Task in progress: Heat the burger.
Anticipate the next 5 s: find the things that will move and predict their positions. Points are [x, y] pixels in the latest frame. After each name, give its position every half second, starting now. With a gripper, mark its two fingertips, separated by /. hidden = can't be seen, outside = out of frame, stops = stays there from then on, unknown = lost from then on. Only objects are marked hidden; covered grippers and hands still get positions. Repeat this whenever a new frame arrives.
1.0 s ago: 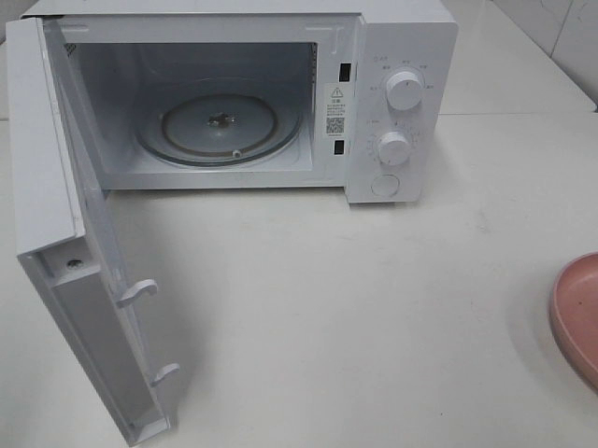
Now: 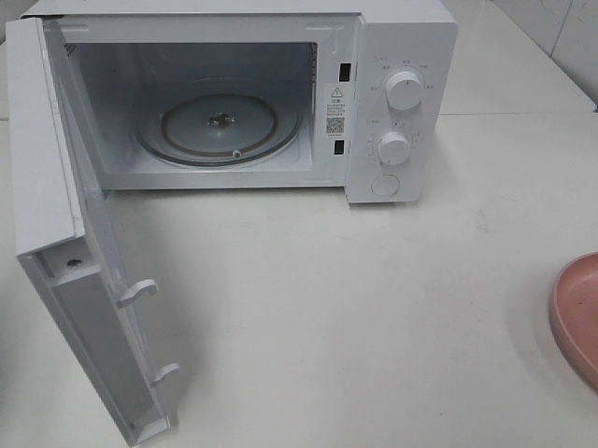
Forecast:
white microwave door: [86, 224] [96, 220] [109, 215] [130, 197] [168, 156] [193, 126] [194, 117] [194, 114] stops
black robot gripper: outside outside outside [91, 170]/[88, 226] [161, 149]/[170, 200] [227, 125]/[249, 171] [284, 95]/[319, 134] [305, 93]/[340, 129] [322, 93]/[357, 126] [298, 129]/[350, 161] [238, 198]/[322, 227]

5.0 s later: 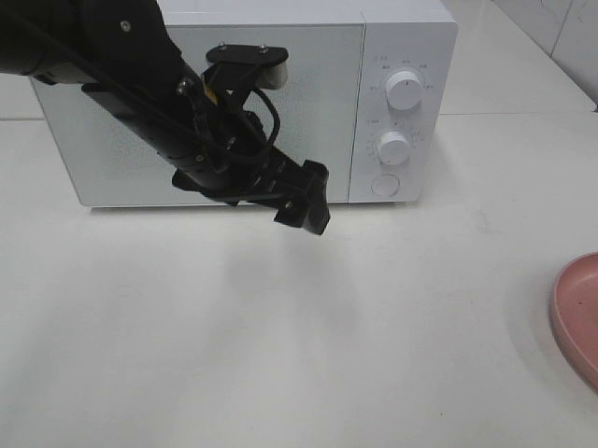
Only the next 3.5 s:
black robot gripper: [234, 203]/[320, 231] [153, 248]/[243, 284] outside outside outside outside outside outside

